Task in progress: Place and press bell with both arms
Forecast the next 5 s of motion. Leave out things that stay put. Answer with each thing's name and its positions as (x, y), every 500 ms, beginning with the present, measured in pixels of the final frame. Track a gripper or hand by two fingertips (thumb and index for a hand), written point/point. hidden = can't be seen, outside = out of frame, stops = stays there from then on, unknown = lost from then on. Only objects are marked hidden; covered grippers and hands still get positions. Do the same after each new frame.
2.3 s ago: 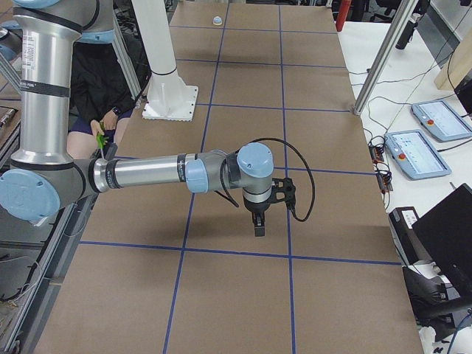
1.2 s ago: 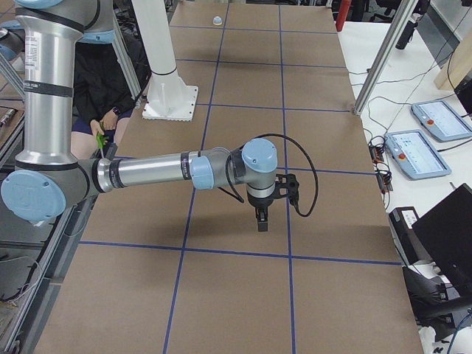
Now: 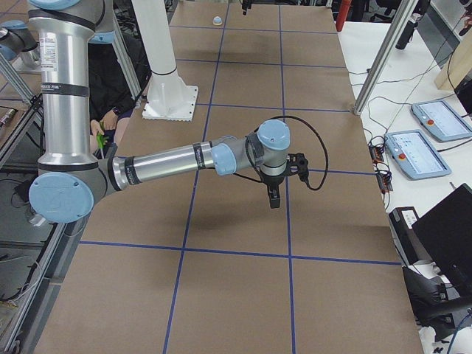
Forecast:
small blue and white bell: (218, 21) (218, 21) (218, 21) (218, 21) (218, 21) (218, 21) (218, 21) (221, 21) (226, 22) (243, 31) (259, 41)
robot's left gripper: (238, 21)/(234, 26) (219, 22)/(215, 27) (211, 24)/(207, 29) (208, 26)/(204, 31) (208, 28)/(203, 33) (209, 30)/(204, 35) (208, 32)/(204, 35) (209, 31)/(205, 35) (216, 33)/(213, 37) (232, 42)/(229, 45) (249, 49)/(247, 54)

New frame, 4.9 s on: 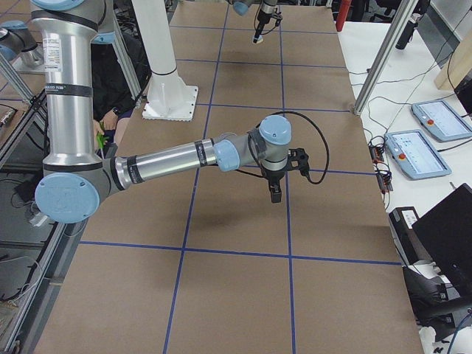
small blue and white bell: (258, 39) (264, 61) (270, 82) (274, 98) (275, 103) (276, 107) stops
robot's left gripper: (247, 48)/(245, 53) (255, 70)/(255, 76) (262, 94)/(263, 101) (264, 103)/(265, 110) (264, 107)/(265, 114) (268, 102)/(269, 111) (280, 79)/(281, 88) (279, 47)/(277, 54) (267, 18)/(262, 25) outside/(248, 5) outside/(233, 3)
robot's right gripper: (270, 178)/(274, 200) (270, 178)/(275, 200) (271, 178)/(275, 199) (271, 177)/(275, 199) (271, 177)/(275, 199) (273, 174)/(277, 196) (282, 156)/(288, 176) (287, 130)/(294, 149) (285, 106)/(290, 122) (282, 90)/(285, 104) (279, 88)/(282, 98)

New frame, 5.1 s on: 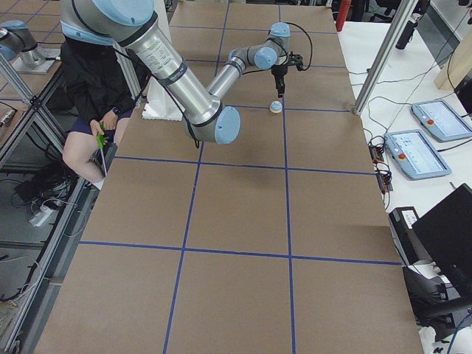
green-handled reacher stick: (103, 153) (103, 153) (103, 152) (103, 151) (103, 151) (103, 151) (102, 154) (99, 161) (88, 164) (56, 151) (67, 120)
hand on the left: (103, 133)/(98, 138) (102, 134)/(98, 138) (101, 135)/(97, 138) (101, 135)/(97, 138) (101, 135)/(97, 138) (101, 135)/(97, 138) (101, 135)/(96, 138) (102, 134)/(96, 137) (100, 130)/(94, 134) (94, 115)/(88, 119) (92, 104)/(88, 108)
robot's left gripper: outside/(231, 3) outside/(228, 3) outside/(228, 3) outside/(229, 3) outside/(228, 3) outside/(228, 3) outside/(229, 3) outside/(234, 2) outside/(240, 5) stops
robot's right gripper: (278, 89)/(280, 97) (276, 96)/(276, 96) (278, 98)/(278, 98) (278, 99)/(278, 99) (277, 102)/(277, 102) (277, 101)/(277, 101) (284, 96)/(284, 96) (296, 96)/(298, 103) (304, 112)/(309, 127) (298, 152)/(304, 171) (273, 199)/(281, 222)

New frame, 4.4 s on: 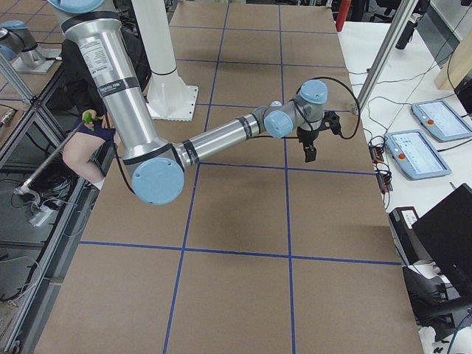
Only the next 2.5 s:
green-handled reacher stick: (55, 156) (65, 125) (76, 94) (86, 72) (95, 71) (104, 70)
hand on the left: (94, 117)/(88, 121) (92, 106)/(88, 110) (90, 96)/(88, 99) (91, 89)/(90, 92) (98, 89)/(98, 93) (105, 89)/(106, 93)
robot's right gripper: (301, 144)/(307, 162) (278, 192)/(286, 214) (252, 223)/(257, 249) (249, 223)/(252, 250) stops

